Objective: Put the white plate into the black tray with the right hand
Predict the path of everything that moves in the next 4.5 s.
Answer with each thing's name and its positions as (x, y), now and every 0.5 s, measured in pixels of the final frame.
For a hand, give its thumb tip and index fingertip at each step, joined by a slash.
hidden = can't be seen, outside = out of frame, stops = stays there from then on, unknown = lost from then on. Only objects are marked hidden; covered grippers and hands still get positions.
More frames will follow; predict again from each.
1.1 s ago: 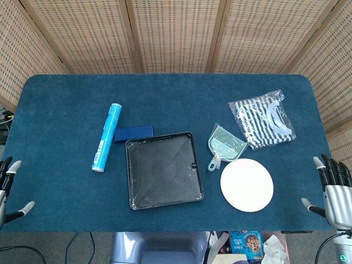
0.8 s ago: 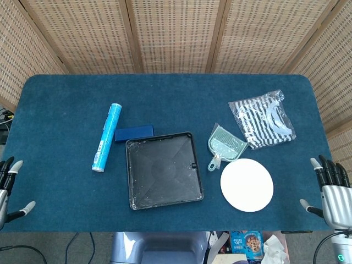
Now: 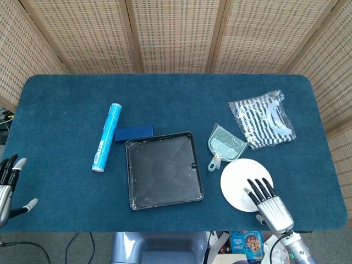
white round plate: (247, 185) (247, 185) (247, 182) (255, 179) (265, 175) (243, 166) (194, 162) (163, 167) stops
left robot hand: (37, 200)/(25, 159) (35, 199)/(21, 158) (34, 199)/(21, 158) (34, 199)/(21, 158) (35, 198)/(21, 158) (34, 197)/(21, 157) (36, 194)/(24, 154) (37, 190)/(25, 150) (39, 189)/(27, 150) (39, 194)/(27, 153)
right robot hand: (257, 216)/(245, 189) (249, 213)/(238, 190) (250, 205)/(243, 189) (262, 200)/(256, 186) (274, 195)/(271, 181) (257, 186)/(253, 172) (209, 177)/(202, 167) (169, 175)/(164, 170) (179, 165)/(164, 154) (267, 165)/(259, 132)

